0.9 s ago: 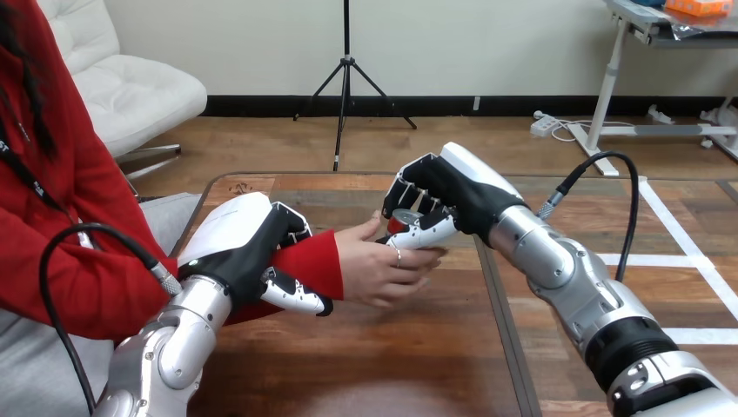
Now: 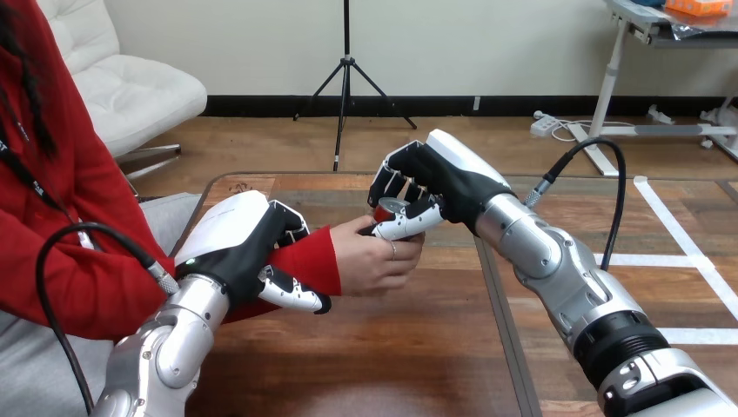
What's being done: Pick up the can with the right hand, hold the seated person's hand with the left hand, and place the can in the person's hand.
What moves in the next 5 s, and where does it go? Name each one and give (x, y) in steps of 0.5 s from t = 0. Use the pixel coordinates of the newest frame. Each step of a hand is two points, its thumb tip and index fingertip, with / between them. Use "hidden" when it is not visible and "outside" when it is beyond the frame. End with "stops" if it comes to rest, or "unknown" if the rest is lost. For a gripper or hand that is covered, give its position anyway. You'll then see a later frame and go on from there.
red and silver can: (393, 226) (391, 222) (391, 220) (390, 218) (388, 206) (386, 194) (386, 182) (389, 171) (391, 162) (393, 158) (390, 169)
left robot hand: (326, 305)/(308, 236) (325, 303)/(306, 235) (324, 301)/(304, 234) (323, 299)/(303, 233) (333, 286)/(314, 214) (343, 272)/(325, 195) (351, 260)/(334, 181) (354, 251)/(339, 172) (356, 243)/(344, 163) (359, 234)/(349, 147) (374, 209)/(353, 98)
right robot hand: (360, 233)/(371, 204) (356, 229)/(369, 200) (355, 227)/(368, 198) (354, 225)/(367, 196) (349, 199)/(360, 179) (344, 173)/(353, 161) (340, 144)/(347, 139) (335, 111)/(343, 108) (331, 81)/(339, 82) (326, 69)/(336, 72) (318, 66)/(326, 55)
human hand: (378, 217)/(424, 234) (376, 213)/(422, 230) (375, 212)/(422, 228) (372, 211)/(421, 226) (368, 198)/(420, 210) (363, 184)/(419, 195) (361, 168)/(420, 182) (365, 146)/(424, 172) (368, 130)/(427, 164) (370, 133)/(430, 161) (369, 151)/(423, 176)

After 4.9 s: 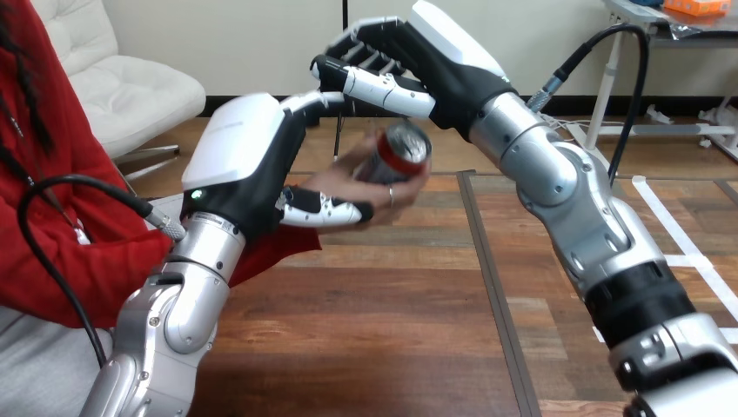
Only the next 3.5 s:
red and silver can: (393, 157) (376, 217) (318, 264) (268, 271) hidden (250, 270) hidden hidden
left robot hand: (370, 212)/(355, 105) (390, 199)/(346, 73) (408, 208)/(375, 109) (423, 206)/(390, 128) (387, 184)/(354, 93) (319, 208)/(329, 144) (293, 251)/(330, 243) (284, 263)/(313, 264)
right robot hand: (315, 65)/(326, 56) (332, 74)/(325, 50) (376, 121)/(354, 90) (397, 139)/(375, 105) (489, 173)/(417, 90) (572, 225)/(480, 115) (589, 280)/(506, 192) (603, 297)/(514, 217)
human hand: (374, 135)/(428, 165) (349, 214)/(406, 223) (306, 242)/(349, 268) (256, 256)/(295, 267) (244, 263)/(285, 272) (240, 265)/(284, 280) (234, 271)/(274, 290) (232, 275)/(274, 296)

